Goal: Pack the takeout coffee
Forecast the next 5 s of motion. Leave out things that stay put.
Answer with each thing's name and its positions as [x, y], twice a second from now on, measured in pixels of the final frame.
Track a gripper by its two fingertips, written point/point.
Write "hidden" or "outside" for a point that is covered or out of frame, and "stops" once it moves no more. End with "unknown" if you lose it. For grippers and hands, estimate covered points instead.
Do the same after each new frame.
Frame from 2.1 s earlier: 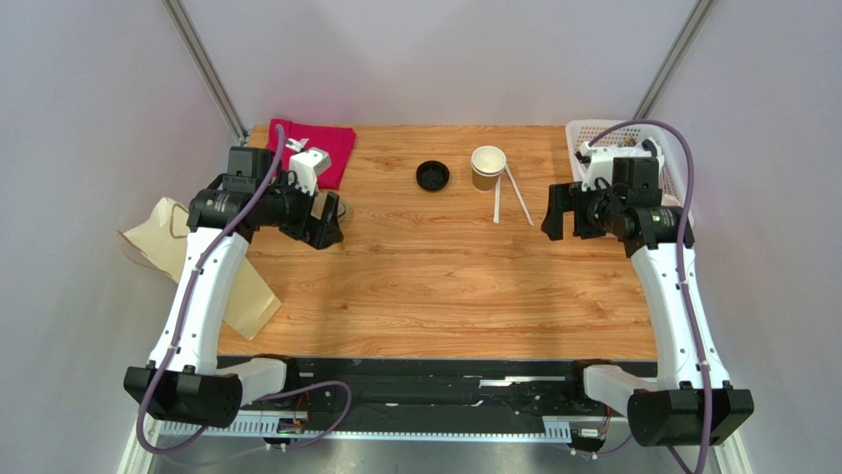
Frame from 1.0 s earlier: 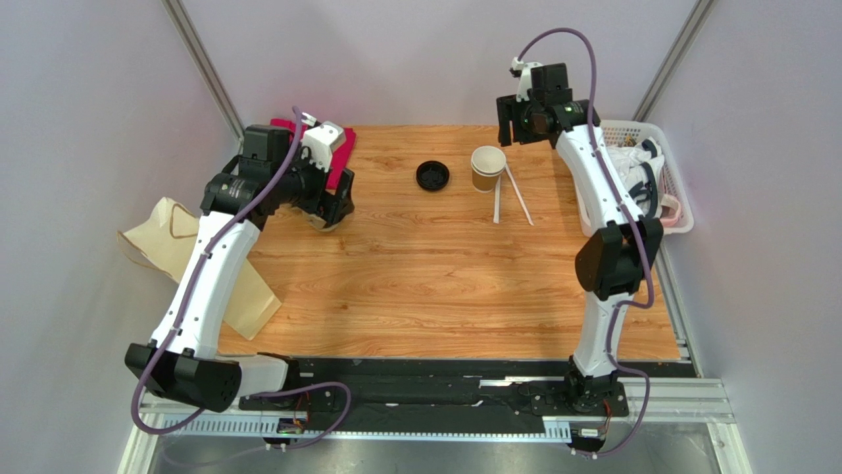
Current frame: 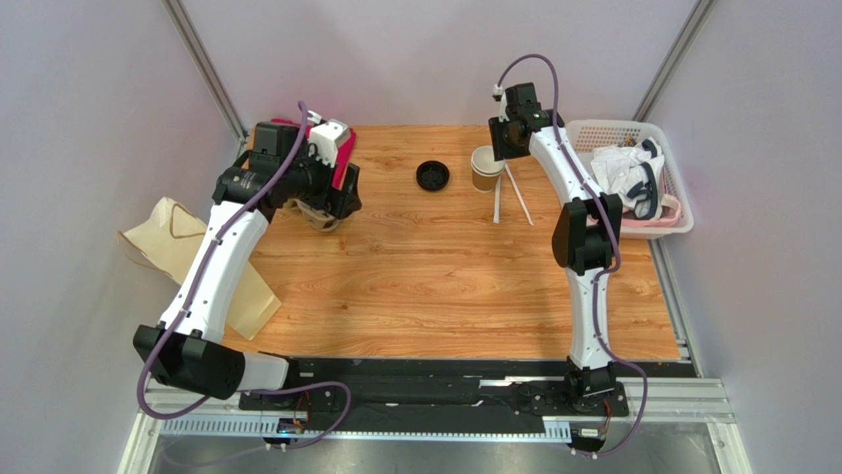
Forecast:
brown paper cup: [488, 166] [488, 166] [485, 162] [480, 165] [473, 180] [466, 177] [451, 218] [440, 284] [445, 279] [451, 275] [451, 275]
brown paper cup: [487, 171] [487, 171] [484, 167] [478, 175] [469, 199] [463, 201] stops
robot's left gripper: [330, 189]/[361, 205] [331, 193]/[361, 209] [332, 193]/[362, 209] [344, 190]/[373, 206] [409, 176]/[429, 179] [410, 160]/[437, 167] [350, 144]/[386, 164] [351, 193]/[383, 211] [361, 199]/[391, 213] [374, 192]/[402, 201] [392, 160]/[416, 163]
robot's right gripper: [499, 159]/[512, 157] [507, 159]/[507, 159] [504, 152]/[504, 152] [499, 159]/[500, 159] [491, 173]/[491, 173] [497, 150]/[497, 150] [457, 227]/[457, 227] [451, 263]/[452, 263] [454, 263]/[456, 261] [452, 261]/[461, 253] [474, 208]/[497, 195]

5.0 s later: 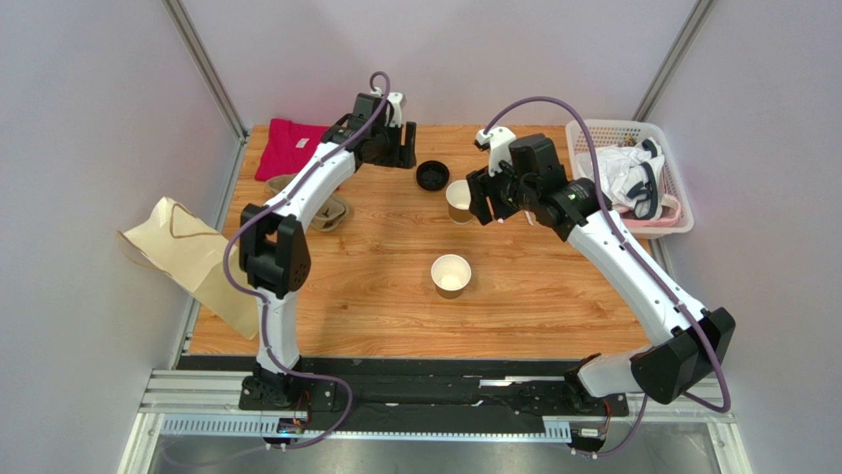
black plastic cup lid: [433, 175] [433, 175] [433, 175] [433, 175] [433, 175] [433, 175] [432, 175] [432, 168] [432, 158] [432, 172] [437, 240]
robot's left gripper: [391, 160]/[416, 163] [409, 164]/[426, 165] [414, 168]/[427, 169] [417, 172]/[427, 172] [417, 168]/[424, 168] [416, 171]/[423, 172] [418, 172]/[419, 172] [418, 168]/[419, 168] [421, 153]/[421, 153] [422, 146]/[422, 146] [435, 238]/[435, 238]
robot's right gripper: [472, 209]/[494, 197] [488, 206]/[513, 195] [490, 205]/[514, 195] [492, 204]/[516, 194] [495, 202]/[519, 194] [497, 202]/[520, 195] [498, 201]/[521, 194] [498, 200]/[521, 193] [495, 197]/[520, 189] [492, 199]/[525, 176] [508, 252]/[527, 205]

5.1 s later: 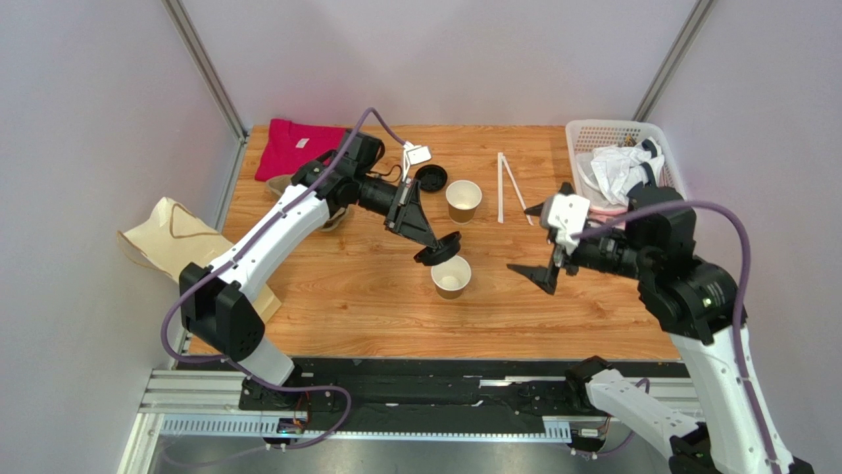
black plastic cup lid: [438, 249] [443, 279] [446, 290] [444, 288] [448, 264] [450, 254] [450, 266] [451, 267] [453, 266] [454, 269] [455, 273]
robot's left gripper: [438, 245]/[438, 245] [451, 274]/[451, 274] [456, 286]/[456, 286] [456, 289]/[456, 289] [399, 206]/[405, 212] [390, 223]/[394, 254] [436, 250]/[435, 264] [447, 248]/[446, 259] [450, 252]/[450, 253] stops
robot's right gripper: [508, 262]/[524, 211] [478, 304]/[476, 247] [460, 308]/[455, 263] [452, 294]/[451, 287] [454, 279]/[454, 271] [453, 264]/[454, 261] [454, 277]/[455, 274] [454, 276]/[454, 274] [454, 276]/[455, 273] [454, 275]/[456, 270] [474, 244]/[487, 242]

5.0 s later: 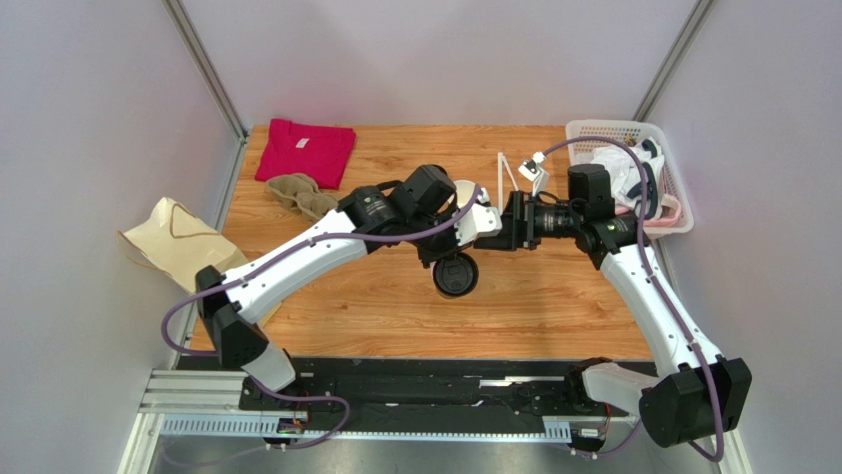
robot's left gripper: [453, 257]/[453, 257] [443, 248]/[443, 248] [445, 254]/[445, 254] [444, 258]/[444, 258] [445, 259]/[445, 259] [445, 259]/[445, 259] [445, 259]/[445, 259] [430, 245]/[440, 251] [452, 276]/[453, 276] stops
robot's right gripper: [474, 244]/[487, 242] [482, 247]/[495, 251] [480, 253]/[488, 259] [475, 259]/[480, 262] [469, 264]/[473, 267] [461, 270]/[463, 271] [455, 267]/[456, 269] stops

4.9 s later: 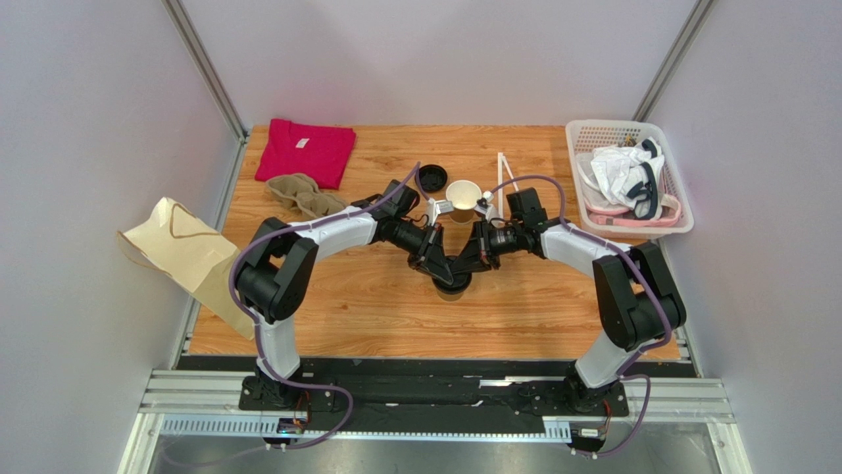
robot's left gripper: [451, 281]/[451, 281] [450, 280]/[450, 280] [450, 280]/[450, 280] [450, 280]/[450, 280] [450, 276]/[450, 276] [452, 260]/[452, 260] [452, 266]/[452, 266] stops
robot's right gripper: [449, 270]/[449, 270] [451, 270]/[451, 270] [452, 270]/[452, 270] [452, 270]/[452, 270] [452, 263]/[452, 263] [456, 274]/[456, 274] [454, 279]/[454, 279] [454, 280]/[454, 280] [455, 280]/[455, 280] [450, 268]/[450, 268] [451, 289]/[451, 289]

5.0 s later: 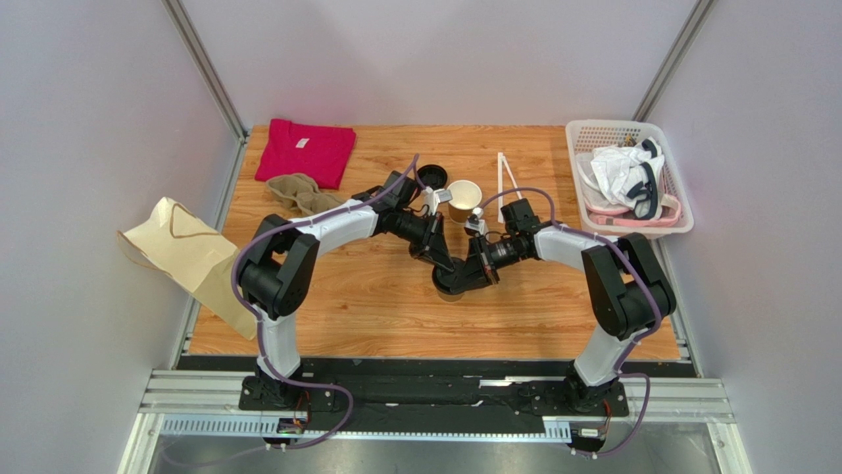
robot's right gripper: [452, 289]/[452, 289] [452, 258]/[452, 258] [450, 286]/[450, 286] [451, 263]/[452, 263] [453, 287]/[455, 284] [457, 275]/[459, 273] [457, 284]/[458, 282] [455, 277]/[457, 275] [464, 295]/[466, 294] [474, 291]/[476, 290] [467, 273]/[469, 272]

